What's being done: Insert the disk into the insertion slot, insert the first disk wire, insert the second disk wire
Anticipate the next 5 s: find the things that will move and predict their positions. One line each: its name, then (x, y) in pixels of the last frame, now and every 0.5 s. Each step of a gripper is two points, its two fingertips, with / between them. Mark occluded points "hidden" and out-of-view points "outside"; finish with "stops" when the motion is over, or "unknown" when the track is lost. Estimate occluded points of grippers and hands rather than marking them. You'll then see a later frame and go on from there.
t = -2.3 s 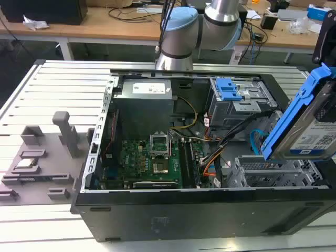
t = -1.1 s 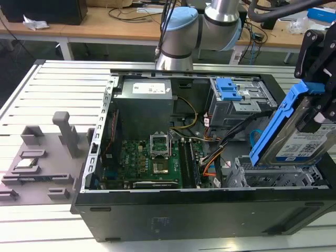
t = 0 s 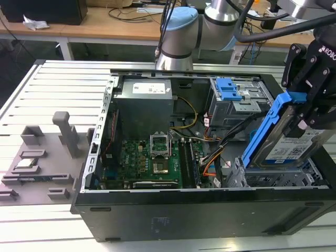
hard disk in blue caddy: (290, 132) (288, 134) (286, 137) (285, 140) (283, 142) (280, 147) (278, 150) (272, 159) (260, 179) stops
black two-finger gripper: (292, 136)/(289, 129) (289, 138)/(286, 130) (287, 140)/(284, 133) (285, 143)/(282, 136) (282, 146)/(280, 139) (280, 150)/(277, 143) (277, 153)/(274, 146) (276, 155)/(272, 145) (276, 155)/(268, 141) (274, 152)/(269, 144) (276, 147)/(274, 144)

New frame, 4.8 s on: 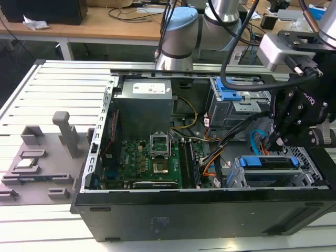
black two-finger gripper: (272, 150)/(270, 146) (282, 144)/(280, 140) (283, 138)/(282, 135) (280, 135)/(278, 130) (282, 138)/(275, 126) (281, 140)/(274, 128) (279, 143)/(273, 131) (278, 145)/(272, 134) (277, 143)/(275, 139) (277, 143)/(276, 139) (280, 148)/(279, 144)

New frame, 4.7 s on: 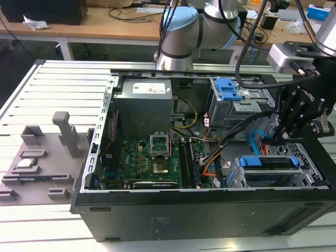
red and orange power cable with black plug: (270, 144) (272, 147) (274, 149) stops
black two-finger gripper: (278, 144)/(277, 140) (281, 150)/(280, 146) (284, 155)/(282, 151) (286, 159)/(284, 154) (285, 159)/(283, 155) stops

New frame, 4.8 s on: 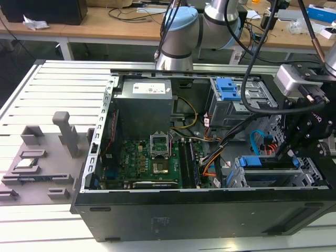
black two-finger gripper: (282, 161)/(280, 157) (284, 160)/(281, 152) (287, 155)/(284, 147) (291, 144)/(289, 140) (293, 146)/(288, 137) (293, 147)/(286, 134) (291, 146)/(284, 133) (283, 146)/(277, 133) (274, 146)/(268, 133) (268, 145)/(263, 135) (267, 144)/(264, 138)

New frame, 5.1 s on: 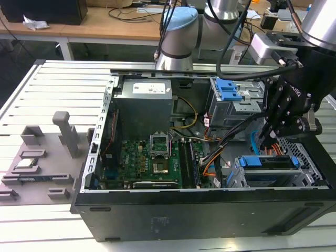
blue SATA cable: (258, 140) (259, 141) (260, 142) (261, 143) (261, 144) stops
black two-finger gripper: (267, 144)/(265, 139) (268, 147)/(266, 142) (269, 150)/(267, 145) (270, 153)/(268, 148) (271, 155)/(269, 151) (272, 157)/(270, 153) (271, 158)/(270, 154) (271, 160)/(269, 155) (270, 160)/(269, 156) (273, 156)/(271, 152) (277, 148)/(275, 144)

